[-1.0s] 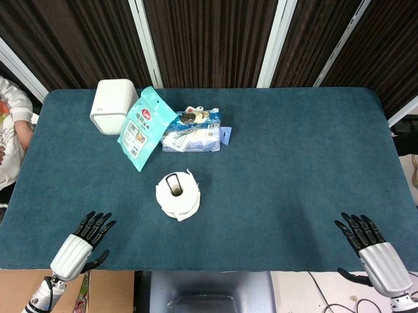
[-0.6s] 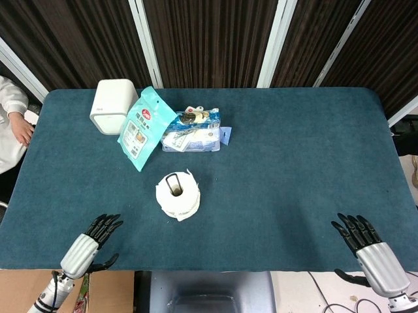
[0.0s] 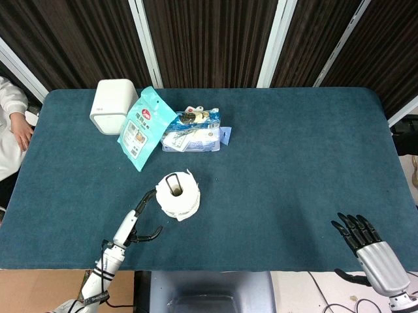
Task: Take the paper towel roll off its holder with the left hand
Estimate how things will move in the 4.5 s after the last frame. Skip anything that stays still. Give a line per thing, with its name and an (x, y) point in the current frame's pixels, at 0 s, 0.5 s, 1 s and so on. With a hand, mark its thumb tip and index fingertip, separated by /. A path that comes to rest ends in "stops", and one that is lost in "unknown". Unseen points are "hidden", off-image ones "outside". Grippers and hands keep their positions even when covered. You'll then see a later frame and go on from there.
white paper towel roll: (178, 196) (182, 194) (185, 190) (186, 186) (173, 163) (143, 133) (112, 144) (121, 181) (127, 192) (126, 194)
black wire roll holder: (178, 196) (182, 194) (185, 191) (188, 188) (185, 182) (181, 173) stops
left robot hand: (161, 227)/(157, 190) (175, 217)/(164, 182) (183, 207)/(168, 174) (184, 199)/(169, 168) (171, 181)/(150, 149) (143, 155)/(114, 121) (113, 164)/(85, 133) (120, 200)/(102, 168) (126, 210)/(111, 176) (112, 223)/(101, 186)
right robot hand: (335, 270)/(332, 221) (336, 268)/(334, 220) (339, 267)/(338, 218) (341, 268)/(341, 218) (342, 269)/(341, 219) (342, 270)/(341, 220) (342, 270)/(341, 220) (340, 271)/(337, 222) stops
human hand: (15, 139)/(22, 151) (7, 131)/(12, 151) (26, 135)/(35, 142) stops

